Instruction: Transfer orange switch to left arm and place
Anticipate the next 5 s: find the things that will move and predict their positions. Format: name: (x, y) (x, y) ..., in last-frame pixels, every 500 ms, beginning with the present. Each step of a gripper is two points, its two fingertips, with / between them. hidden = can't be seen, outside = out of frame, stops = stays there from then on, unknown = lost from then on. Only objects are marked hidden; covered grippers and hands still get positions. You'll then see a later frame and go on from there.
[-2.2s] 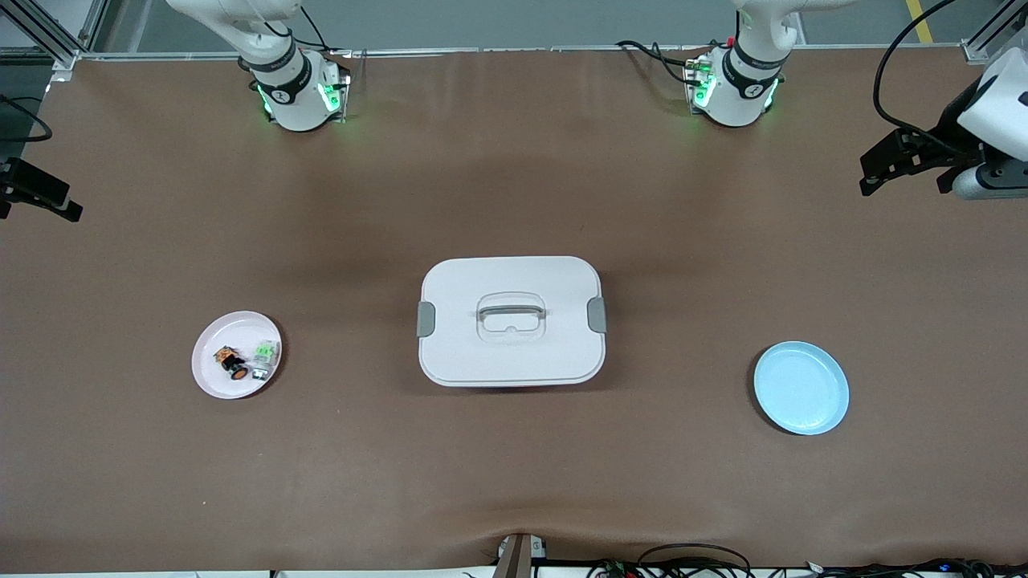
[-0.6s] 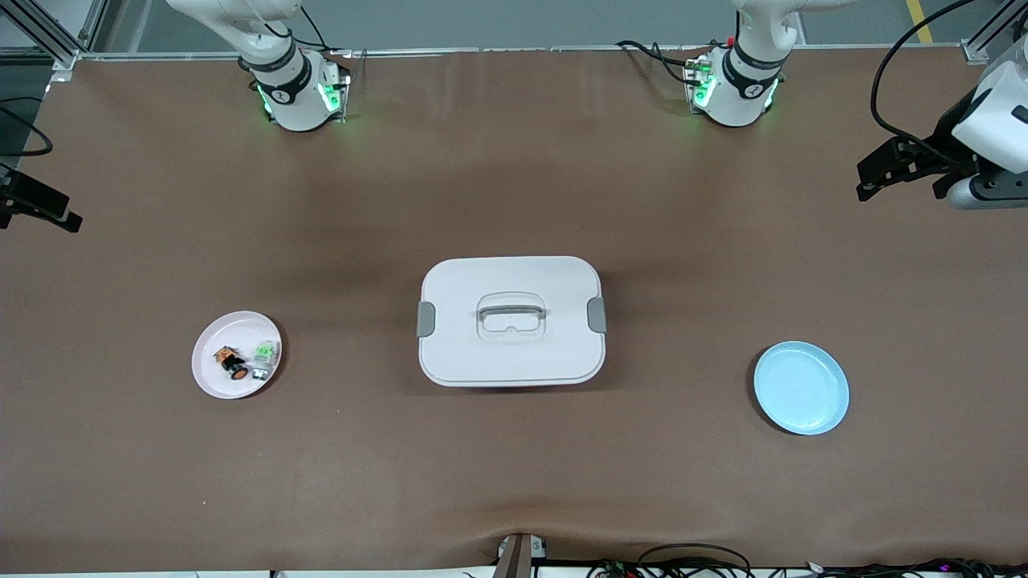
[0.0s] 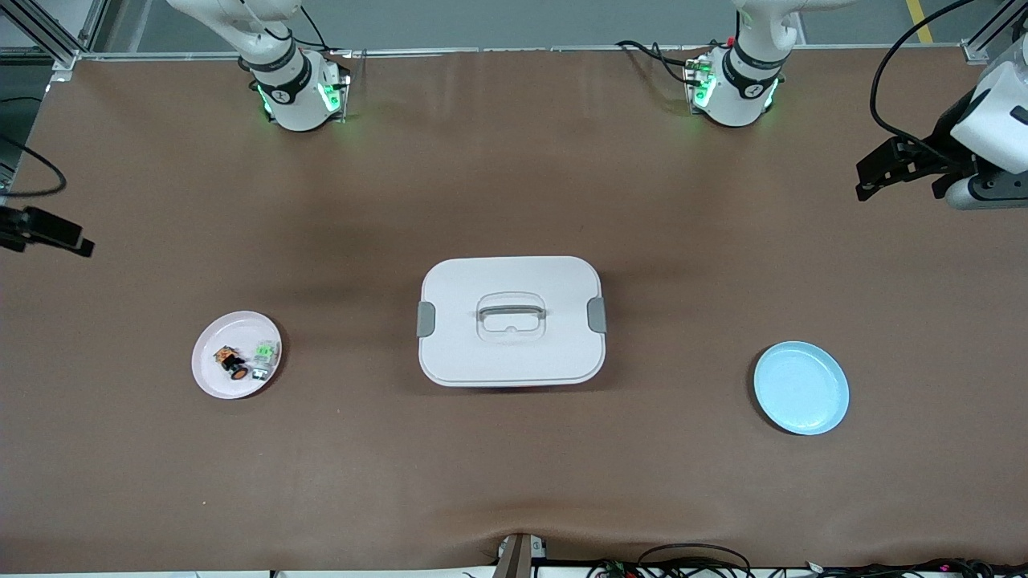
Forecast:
robot's right gripper: (25, 244)/(87, 249) (49, 291)/(103, 299) (73, 313)/(115, 334) (139, 321)/(166, 353) (168, 341)/(192, 372) (184, 354)/(204, 387) (200, 353)/(221, 384) (211, 351)/(232, 381) (217, 348)/(239, 378) (222, 349)/(243, 377) (230, 352)/(246, 374)

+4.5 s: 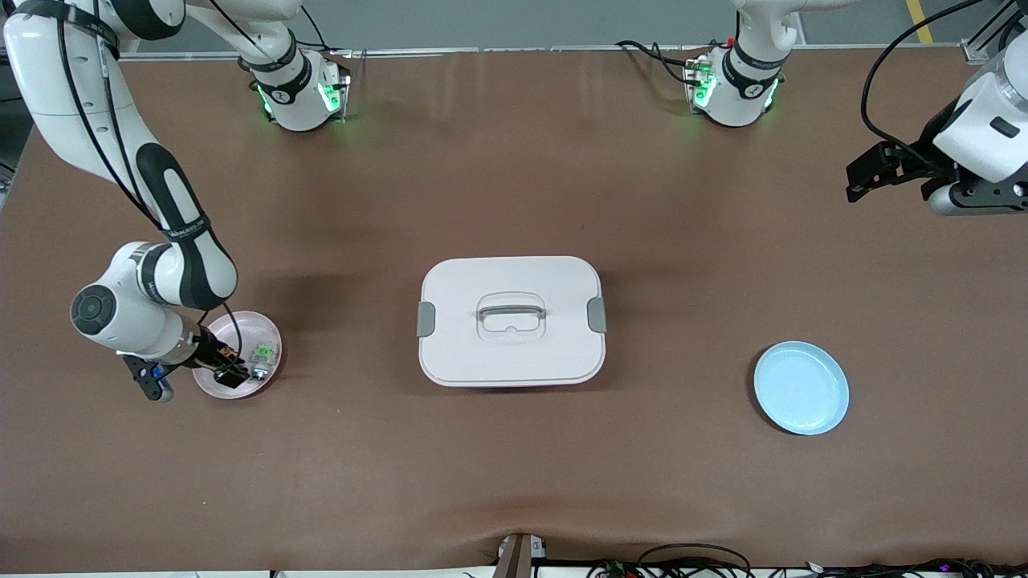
orange and black switch: (231, 363) (225, 360) (219, 357) (214, 354) (224, 339) (294, 312) (390, 285) (476, 246) (549, 234) (579, 234) (590, 232)
robot's left gripper: (851, 197)/(919, 195) (851, 197)/(919, 195) (851, 196)/(919, 195) (850, 196)/(918, 195) (850, 196)/(918, 195) (849, 196)/(917, 195) (840, 195)/(908, 195) (808, 192)/(876, 197) (762, 183)/(825, 195) (694, 210)/(748, 225) (652, 229)/(696, 243)
robot's right gripper: (221, 349)/(241, 377) (230, 352)/(246, 374) (228, 351)/(245, 373) (213, 344)/(231, 368) (221, 322)/(237, 350) (300, 296)/(311, 330) (398, 269)/(405, 308) (486, 224)/(495, 265) (557, 227)/(562, 268) (598, 226)/(602, 269) (607, 222)/(612, 265)

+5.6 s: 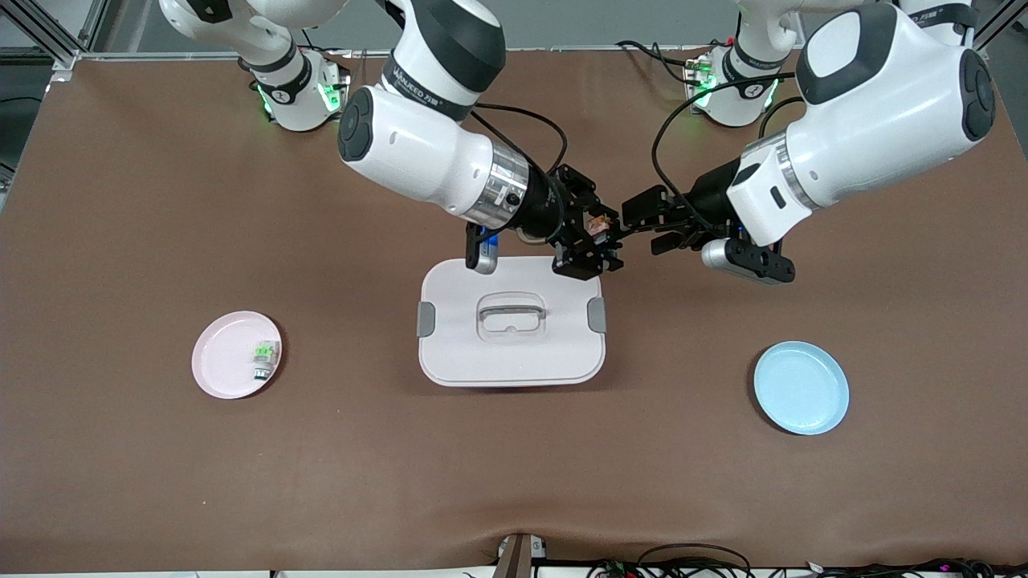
orange and black switch: (602, 230) (607, 231) (609, 231) (609, 231) (609, 231) (610, 232) (614, 237) (681, 260) (723, 268) (754, 279) (767, 298)
robot's left gripper: (613, 233)/(651, 246) (605, 229)/(643, 243) (600, 228)/(632, 240) (592, 231)/(619, 241) (594, 237)/(611, 244) (594, 237)/(611, 244) (604, 235)/(621, 241) (664, 241)/(682, 250) (720, 251)/(737, 263) (755, 260)/(771, 274) (760, 287)/(772, 302)
robot's right gripper: (615, 221)/(619, 264) (622, 224)/(625, 267) (622, 224)/(626, 267) (623, 224)/(626, 267) (622, 225)/(625, 269) (622, 224)/(625, 270) (617, 218)/(625, 273) (551, 229)/(580, 273) (405, 253)/(448, 272) (265, 287)/(315, 283) (164, 313)/(226, 295)

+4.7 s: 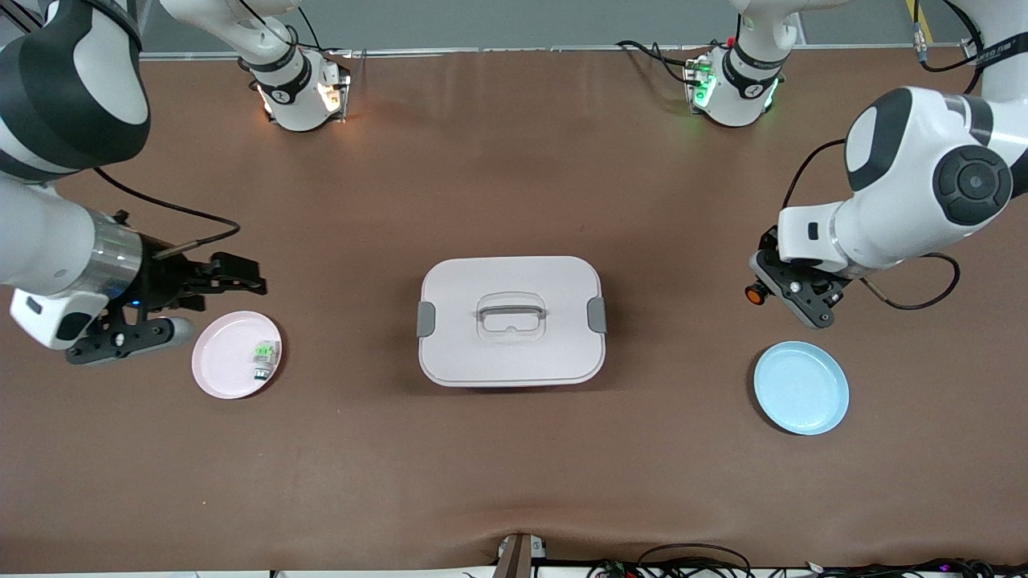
orange and black switch: (761, 287) (771, 307) (791, 327) (813, 339) (817, 353) (813, 366) (809, 374) (806, 377) stops
robot's left gripper: (761, 274)/(775, 289) (770, 297)/(782, 313) (793, 321)/(801, 337) (818, 335)/(824, 352) (823, 351)/(827, 367) (815, 365)/(818, 381) (814, 372)/(817, 388) (807, 376)/(811, 391) (808, 378)/(811, 396) (815, 368)/(823, 408) (832, 371)/(845, 413)
robot's right gripper: (208, 302)/(265, 287) (146, 315)/(210, 298) (83, 316)/(151, 304) (48, 303)/(118, 293) (13, 294)/(84, 289) (26, 280)/(95, 275) (17, 258)/(88, 252) (11, 261)/(84, 251) stops

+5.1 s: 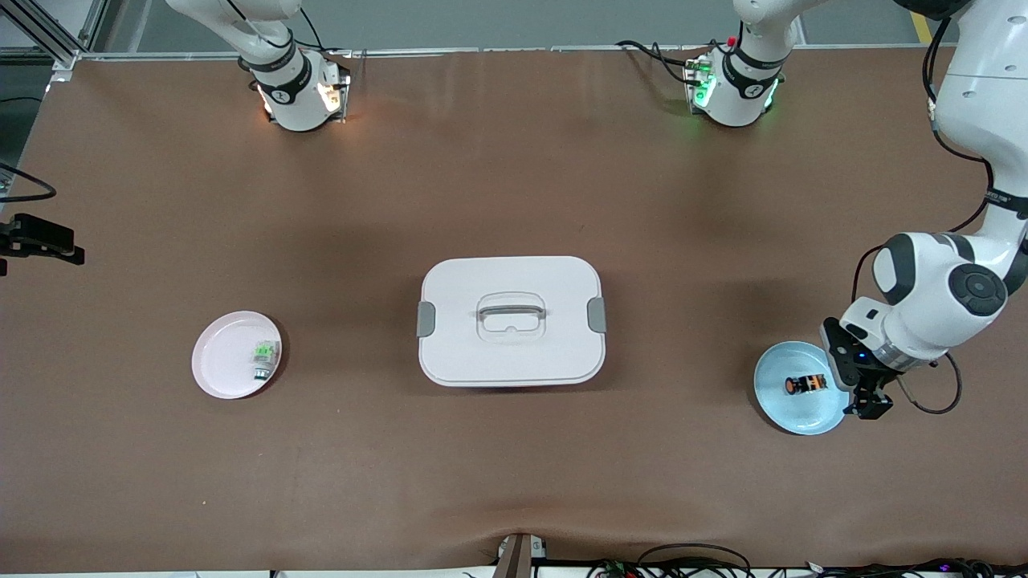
robot's left gripper: (834, 368)/(848, 411) (839, 358)/(859, 404) (836, 352)/(862, 399) (814, 349)/(849, 392) (836, 327)/(882, 365) (824, 304)/(878, 328) (838, 279)/(900, 285) (855, 266)/(919, 259) (895, 271)/(963, 259) (894, 268)/(962, 256) (890, 219)/(964, 209)
robot's right gripper: (7, 267)/(79, 257) (34, 242)/(102, 231) (48, 232)/(114, 222) (53, 223)/(116, 218) (46, 223)/(110, 219) stops

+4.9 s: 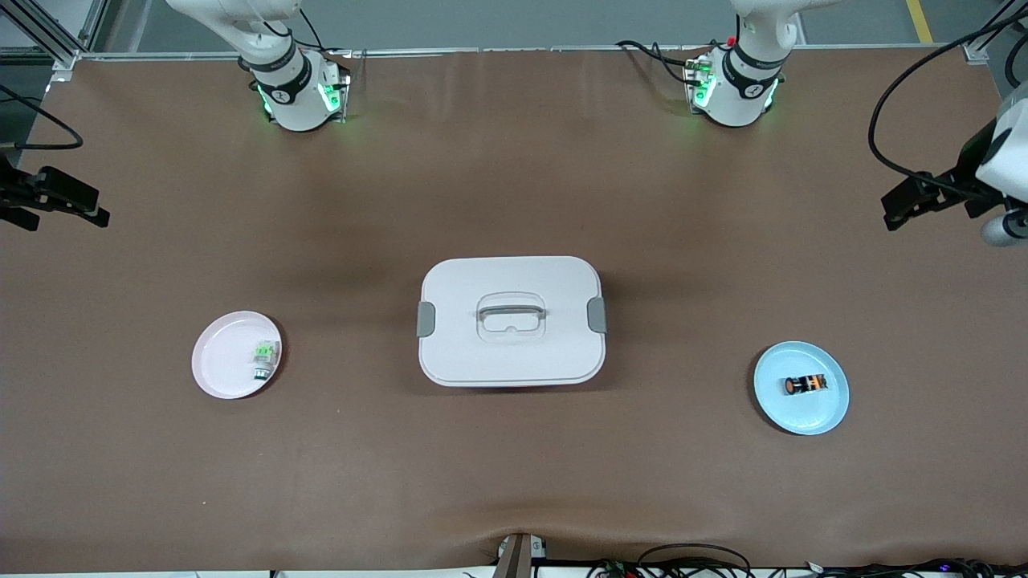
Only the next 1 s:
robot's left gripper: (890, 224)/(964, 213) (891, 190)/(963, 184) (881, 170)/(951, 166)

